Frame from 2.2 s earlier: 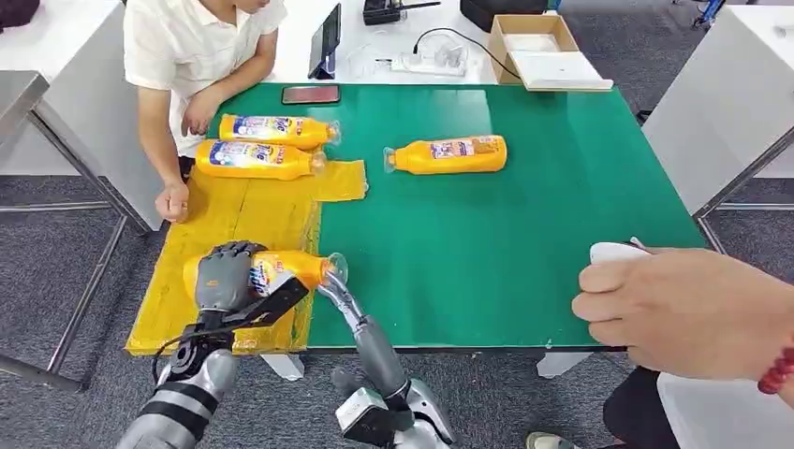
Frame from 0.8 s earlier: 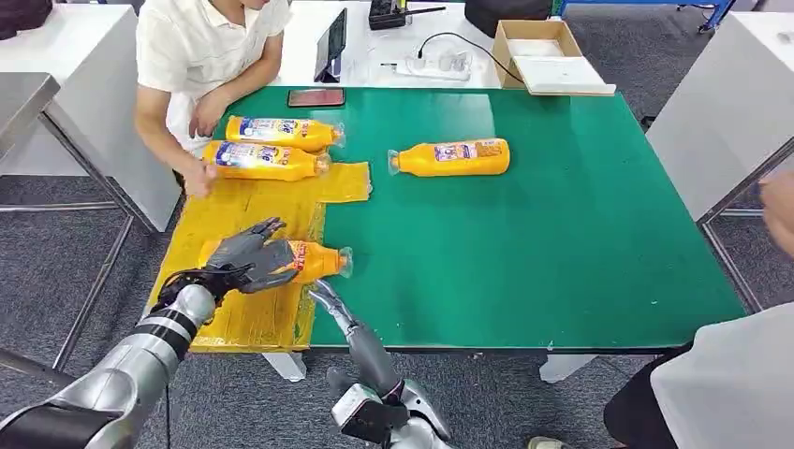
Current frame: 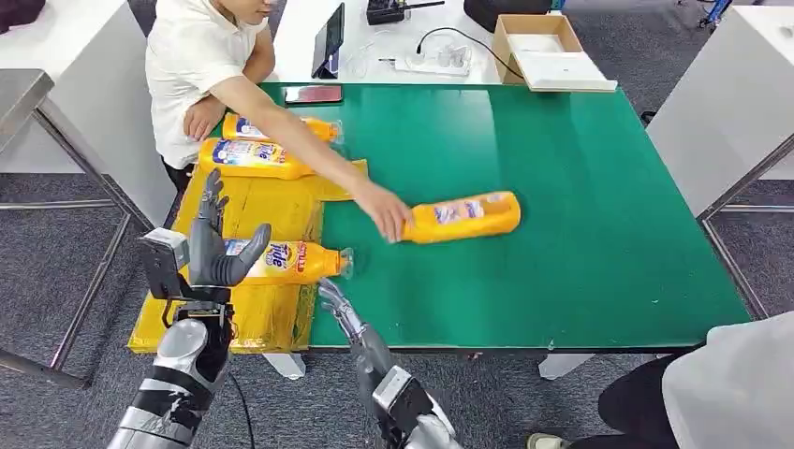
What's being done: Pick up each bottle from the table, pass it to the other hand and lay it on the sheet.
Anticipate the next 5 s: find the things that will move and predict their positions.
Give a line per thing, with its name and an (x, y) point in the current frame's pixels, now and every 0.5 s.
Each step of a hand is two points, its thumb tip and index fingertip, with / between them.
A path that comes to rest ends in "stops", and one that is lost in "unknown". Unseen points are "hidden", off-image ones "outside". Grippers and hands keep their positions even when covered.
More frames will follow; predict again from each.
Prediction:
orange detergent bottle: (269, 262) (269, 262) (265, 235) (258, 197) stops
orange detergent bottle: (455, 218) (442, 265) (438, 281) (438, 283) (437, 282) (419, 273) (402, 270) (395, 272) (389, 275) (370, 271) (387, 243)
round black and white device: hidden hidden hidden (765, 120) (771, 116) (753, 118) (744, 116) (757, 101) (776, 76) (792, 47) hidden
left robot hand: (267, 227)/(227, 197) (261, 286)/(198, 255) (274, 313)/(203, 267) (296, 321)/(225, 258) (309, 321)/(244, 256) (332, 319)/(275, 249) (345, 326)/(297, 253) (348, 329)/(302, 255) (346, 328)/(298, 254) (335, 322)/(282, 253) (262, 294)/(203, 276)
right robot hand: (359, 360)/(323, 301) (400, 353)/(450, 281) (436, 337)/(497, 270) (467, 317)/(503, 264) (467, 320)/(493, 262) (449, 300)/(467, 248) (431, 290)/(445, 240) (425, 291)/(437, 242) (421, 297)/(430, 248) (410, 298)/(417, 245) (432, 279)/(439, 226)
left hand of person in white shirt: (408, 220)/(399, 239) (380, 234)/(372, 265) (335, 182)/(334, 205) (282, 98)/(288, 104) (233, 43)/(244, 49) (248, 45)/(258, 47) (253, 48)/(263, 48) (257, 48)/(268, 49) stops
human hand with red bracelet: outside outside outside (773, 122)/(712, 125) (779, 123)/(723, 117) (755, 130)/(707, 123) (742, 131)/(705, 118) (757, 112)/(721, 101) (781, 84)/(742, 77) (783, 68)/(778, 38) outside

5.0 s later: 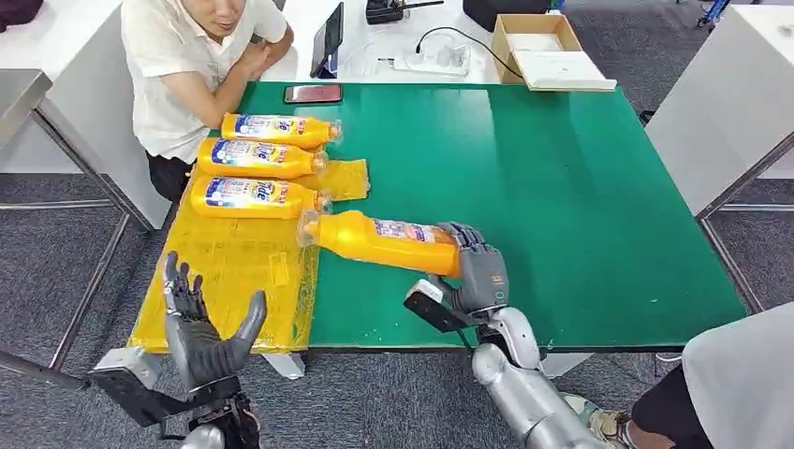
orange detergent bottle: (385, 243) (418, 236) (335, 260) (288, 299) (294, 298) (279, 312) (275, 316) (257, 310) (235, 303) (219, 294) (232, 288)
left robot hand: (261, 293)/(200, 275) (279, 309)/(256, 288) (311, 335)/(306, 290) (298, 320)/(277, 259) (296, 327)/(280, 258) (327, 329)/(290, 264) (338, 330)/(295, 266) (320, 322)/(284, 267) (297, 311)/(270, 268) (279, 302)/(254, 270) (266, 308)/(244, 267)
right robot hand: (431, 279)/(437, 226) (453, 278)/(474, 229) (385, 300)/(403, 242) (346, 336)/(355, 273) (337, 335)/(343, 277) (333, 347)/(329, 285) (330, 350)/(323, 287) (323, 362)/(320, 289) (314, 376)/(317, 292) (314, 384)/(318, 294) (353, 374)/(349, 292)

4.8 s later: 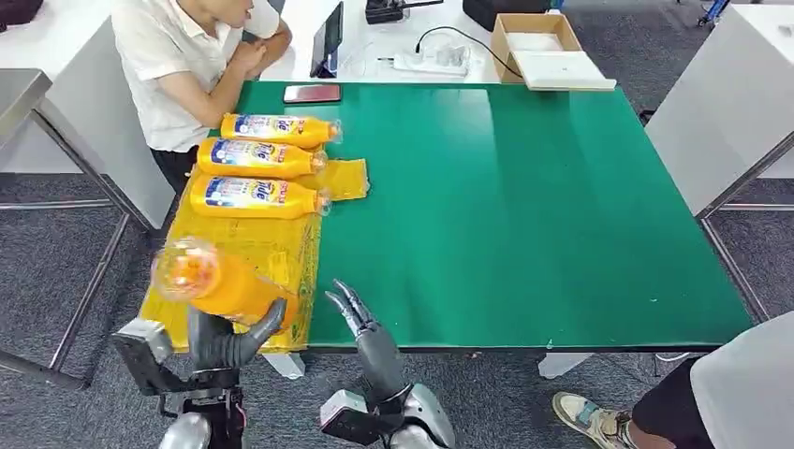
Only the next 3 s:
orange detergent bottle: (226, 285) (241, 291) (237, 280) (236, 276) stops
left robot hand: (283, 300)/(242, 272) (241, 319)/(247, 260) (233, 306)/(247, 252) (234, 304)/(255, 244) (234, 300)/(254, 236) (247, 314)/(254, 239) (254, 322)/(253, 241)
right robot hand: (336, 372)/(326, 293) (377, 376)/(382, 291) (383, 366)/(382, 288) (375, 361)/(374, 288) (368, 356)/(370, 288) (374, 357)/(377, 290) (377, 357)/(381, 291)
human hand with red bracelet: outside (789, 123)/(737, 140) (772, 130)/(705, 160) (784, 109)/(732, 131) (792, 107)/(769, 122) outside outside

